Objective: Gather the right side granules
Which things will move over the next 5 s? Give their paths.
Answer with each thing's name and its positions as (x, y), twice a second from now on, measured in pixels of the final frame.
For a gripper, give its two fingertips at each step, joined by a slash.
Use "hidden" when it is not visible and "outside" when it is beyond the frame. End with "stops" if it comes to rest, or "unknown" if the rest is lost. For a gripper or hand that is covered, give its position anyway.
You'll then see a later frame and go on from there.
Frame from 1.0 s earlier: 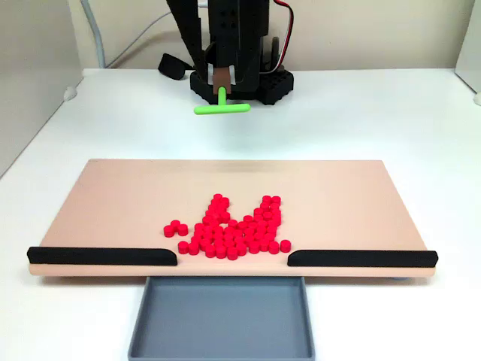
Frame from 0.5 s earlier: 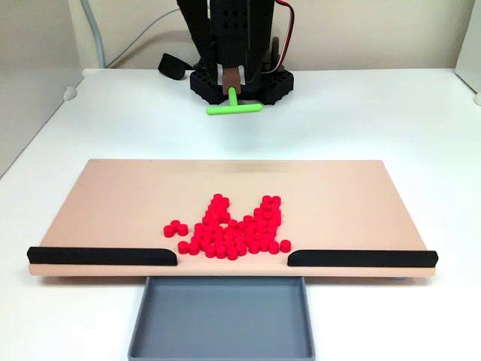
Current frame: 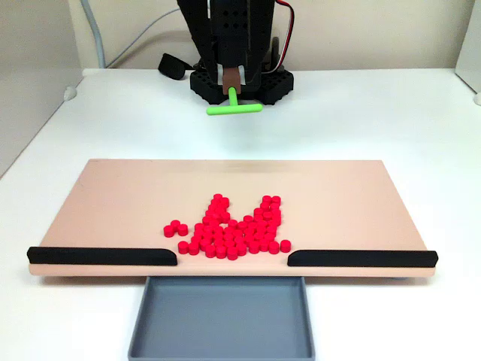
green T-shaped pusher with brown handle: (233, 93) (234, 93) (234, 93) (234, 93) (223, 98) (193, 98) (150, 114) (127, 149) (112, 182) (111, 203) (117, 211)
gripper: (220, 79)/(230, 79) (220, 79)/(230, 79) (220, 79)/(231, 79) (220, 79)/(230, 79) (214, 83)/(225, 83) (164, 85)/(174, 82) (115, 102)/(125, 98) (97, 142)/(104, 137) (73, 180)/(81, 174) (70, 198)/(78, 191) (79, 211)/(86, 204)

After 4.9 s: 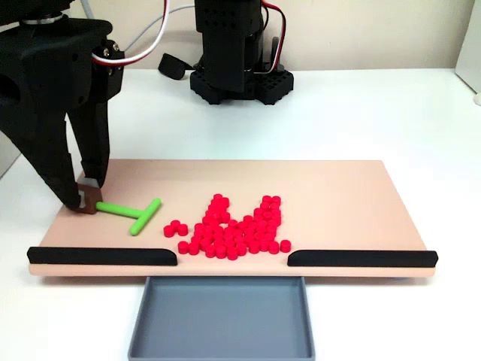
green T-shaped pusher with brown handle: (117, 209) (115, 219) (127, 223) (139, 225) (152, 226) (164, 227) (151, 217) (138, 207) (165, 138) (208, 100) (227, 92)
pile of red granules: (232, 229) (232, 229) (232, 229) (234, 230) (237, 231) (240, 232) stops
gripper: (79, 206)/(87, 199) (77, 219)/(85, 211) (90, 224)/(97, 216) (101, 226)/(107, 218) (114, 227)/(121, 219) (128, 230)/(133, 222) (134, 231)/(139, 223) (98, 207)/(105, 200) (127, 124)/(139, 121) (197, 79)/(209, 79) (224, 81)/(236, 81)

